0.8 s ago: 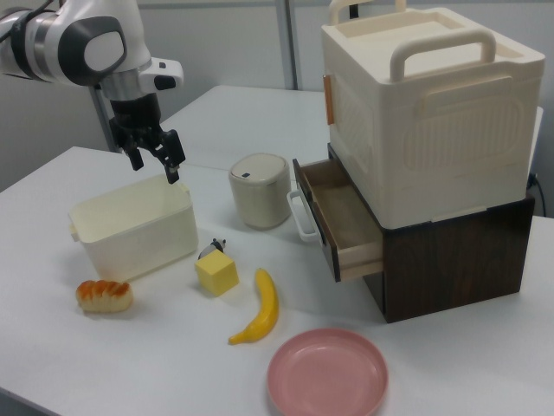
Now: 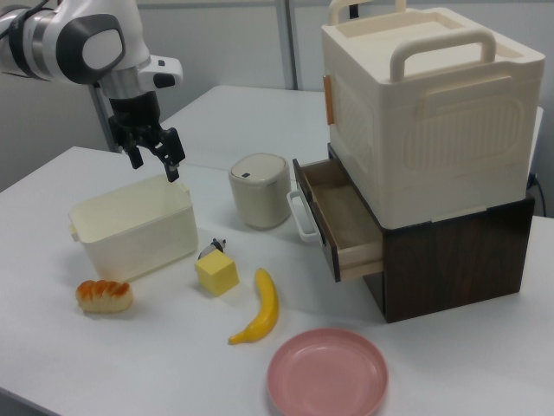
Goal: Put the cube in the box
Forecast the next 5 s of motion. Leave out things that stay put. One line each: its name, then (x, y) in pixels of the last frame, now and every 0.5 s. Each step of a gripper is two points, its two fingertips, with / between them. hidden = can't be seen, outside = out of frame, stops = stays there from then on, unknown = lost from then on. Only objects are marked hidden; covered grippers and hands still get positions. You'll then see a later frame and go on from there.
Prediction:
yellow cube: (216, 272) (216, 272) (216, 272) (216, 272) (216, 272) (216, 272) (216, 272) (217, 272) (217, 272) (218, 272) (204, 241)
gripper: (173, 180)/(139, 168) (173, 180)/(139, 169) (185, 191)/(152, 178) (219, 216)/(189, 201) (223, 246)/(194, 229) (232, 260)/(205, 242) (231, 271)/(207, 251) (226, 272)/(203, 252) (226, 283)/(202, 264) (226, 284)/(210, 273) (228, 250)/(212, 240)

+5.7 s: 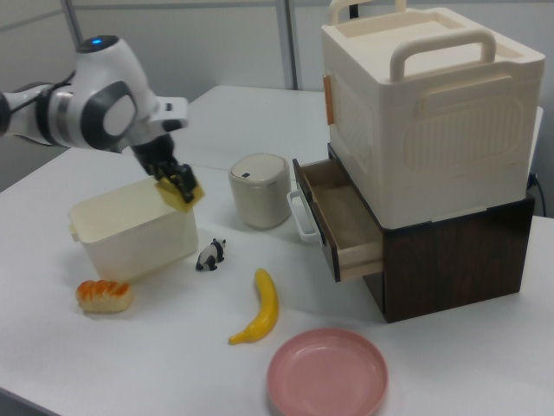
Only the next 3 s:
yellow cube: (180, 192) (157, 211) hidden hidden hidden hidden hidden
gripper: (192, 201)/(174, 193) (150, 190)/(130, 181) (144, 194)/(117, 181) (140, 193)/(113, 182) (165, 183)/(139, 177) (173, 184)/(141, 177) (174, 184)/(141, 176)

